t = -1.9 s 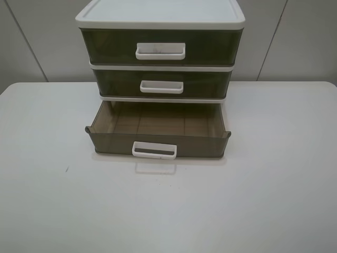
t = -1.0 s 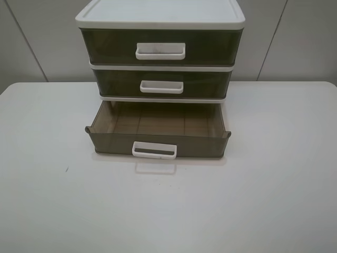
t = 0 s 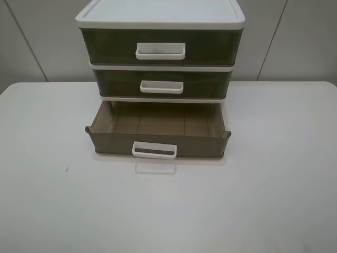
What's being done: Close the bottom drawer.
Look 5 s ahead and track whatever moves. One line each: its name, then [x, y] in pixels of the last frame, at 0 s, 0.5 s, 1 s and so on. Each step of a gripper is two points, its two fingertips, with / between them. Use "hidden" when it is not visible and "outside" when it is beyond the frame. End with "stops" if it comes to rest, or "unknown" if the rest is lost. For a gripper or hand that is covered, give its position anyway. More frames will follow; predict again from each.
translucent olive drawer with white handle: [158, 128] [158, 128] [158, 128] [158, 128] [158, 128] [158, 128] [158, 128] [159, 127] [159, 125] [160, 120] [161, 117]
black robot gripper: outside outside [220, 105]/[222, 99] [165, 140]/[167, 134] [149, 150]/[161, 135] [142, 156]/[156, 137] [139, 163]/[154, 141] [141, 163]/[157, 141] [138, 159]/[156, 138] [138, 149]/[158, 131] [137, 140]/[159, 124]

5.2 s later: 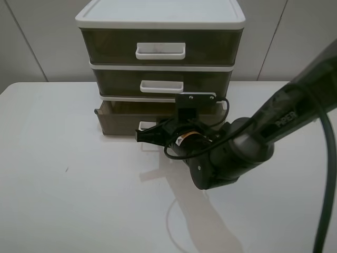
black robot gripper: [137, 136]/[159, 121] [137, 133]/[161, 119] [137, 130]/[161, 116] [137, 126]/[161, 112] [143, 127]/[164, 113] [183, 129]/[192, 118] [244, 99]/[246, 93] outside outside outside outside

